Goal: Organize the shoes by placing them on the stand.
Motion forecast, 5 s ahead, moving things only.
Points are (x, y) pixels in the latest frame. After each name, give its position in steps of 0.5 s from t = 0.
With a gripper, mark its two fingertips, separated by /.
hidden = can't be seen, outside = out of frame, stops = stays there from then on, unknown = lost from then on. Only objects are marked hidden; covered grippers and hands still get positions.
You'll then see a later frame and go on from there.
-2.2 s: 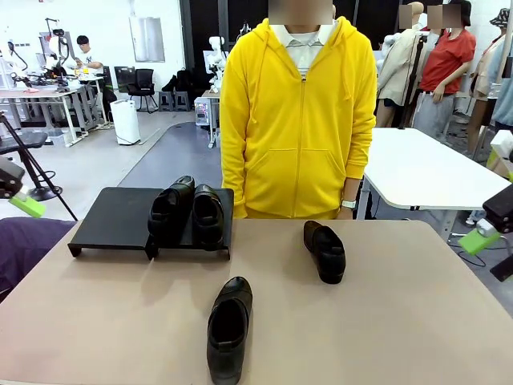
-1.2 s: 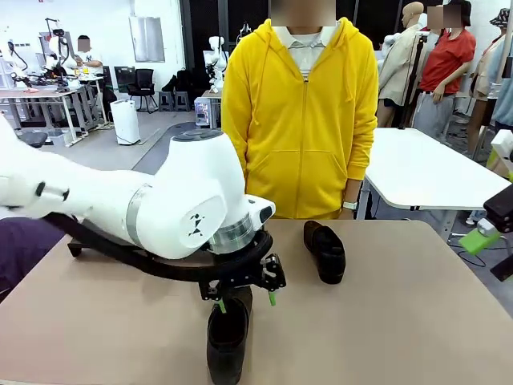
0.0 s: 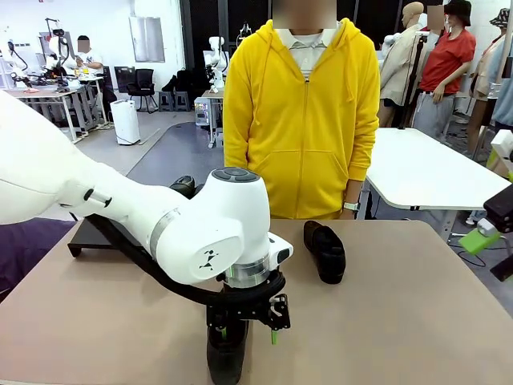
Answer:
black leather shoe: (229, 330) (230, 330) (230, 329) (220, 293) (147, 221) (47, 196) (20, 221) (28, 201) (35, 181) (77, 188) (79, 195)
robot's left gripper: (273, 340)/(230, 337) (261, 340)/(238, 337) (251, 336)/(249, 336) (250, 314)/(248, 314) (182, 208)/(180, 208) (39, 199)/(37, 199) (33, 211)/(31, 212) (39, 210)/(37, 210) (40, 184)/(38, 184) (77, 192)/(76, 192) (83, 199)/(82, 198)

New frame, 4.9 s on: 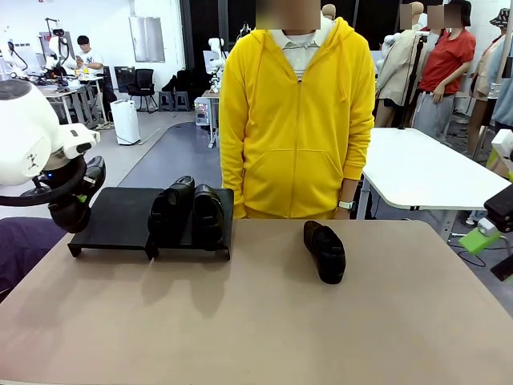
black leather shoe: (77, 195) (86, 198) (92, 201) (95, 205) (97, 209) stops
robot's left gripper: (82, 199)/(81, 199) (93, 200)/(91, 200) (100, 207)/(98, 207) (107, 209)/(96, 207) (115, 200)/(89, 196) (110, 175)/(77, 171) (29, 182)/(10, 197) outside outside stops
robot's right gripper: (496, 277)/(465, 248) (496, 277)/(465, 248) (496, 277)/(465, 248) (496, 277)/(465, 248) (496, 277)/(465, 248) (496, 277)/(465, 248) (496, 277)/(465, 248) (496, 277)/(465, 248) (496, 277)/(465, 248) (496, 277)/(465, 248) (401, 252)/(362, 241)

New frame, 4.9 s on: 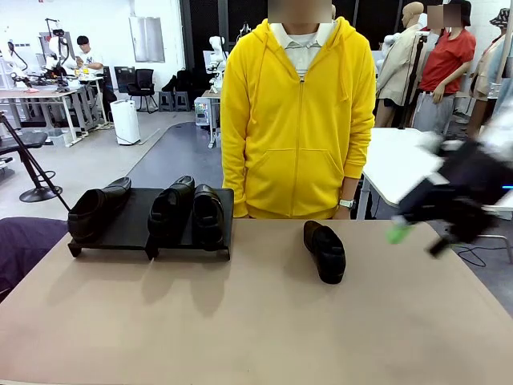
black leather shoe: (325, 251) (325, 251) (325, 251) (325, 251) (325, 251) (325, 251) (326, 251) (331, 254) (354, 265) (378, 277) (381, 282)
robot's right gripper: (432, 257)/(392, 240) (369, 237)/(335, 239) (366, 237)/(333, 239) (335, 244)/(306, 244) (331, 249)/(302, 249) (326, 251)/(303, 251) (318, 254)/(309, 254) (321, 252)/(319, 252) (336, 227)/(334, 227) (367, 262)/(366, 262) (373, 273)/(372, 273)

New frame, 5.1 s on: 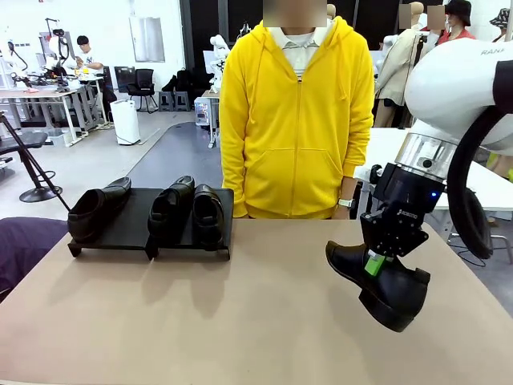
black leather shoe: (381, 282) (301, 295) (281, 302) (273, 306) (265, 310) stops
robot's left gripper: outside outside outside outside outside outside outside outside outside outside (198, 266)/(160, 278)
robot's right gripper: (372, 274)/(370, 274) (297, 296)/(295, 296) (271, 303)/(269, 303) (254, 309)/(252, 309) (266, 302)/(244, 302) (344, 258)/(301, 253) outside/(474, 219) outside outside/(511, 223) stops

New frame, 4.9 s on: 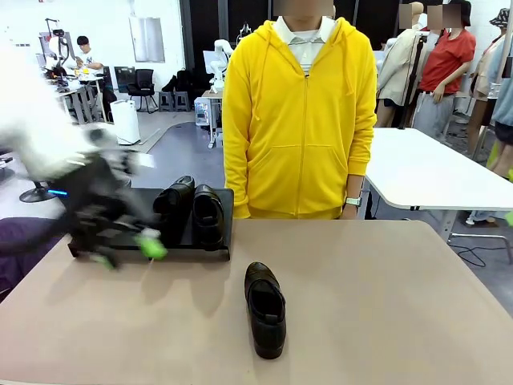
black leather shoe: (265, 310) (265, 310) (265, 310) (265, 310) (265, 310) (265, 310) (265, 310) (261, 299) (253, 269) (154, 249) (116, 235)
robot's left gripper: (150, 254)/(114, 267) (275, 279)/(234, 285) (278, 283)/(236, 289) (276, 297)/(235, 300) (261, 304)/(222, 305) (260, 308)/(233, 308) (251, 310)/(244, 310) (256, 304)/(254, 304) (245, 264)/(243, 264) (129, 244)/(128, 243) (53, 215)/(51, 215)

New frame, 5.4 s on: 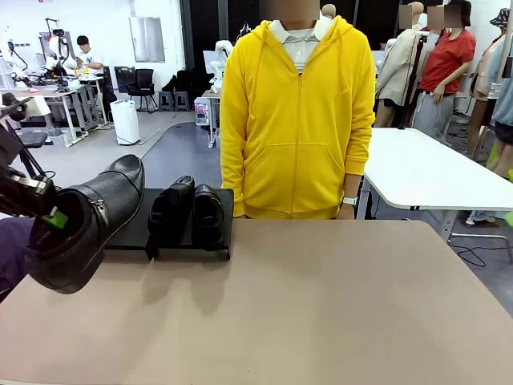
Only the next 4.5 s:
black leather shoe: (85, 225) (95, 209) (109, 187) (116, 187) (122, 192) (123, 198) (124, 207) stops
robot's left gripper: (62, 223)/(60, 223) (68, 215)/(66, 215) (93, 185)/(92, 185) (97, 190)/(96, 190) (108, 198)/(107, 198) (111, 205)/(110, 205) (113, 205)/(109, 205) (120, 202)/(102, 203) (128, 190)/(100, 192) (122, 179)/(96, 187)

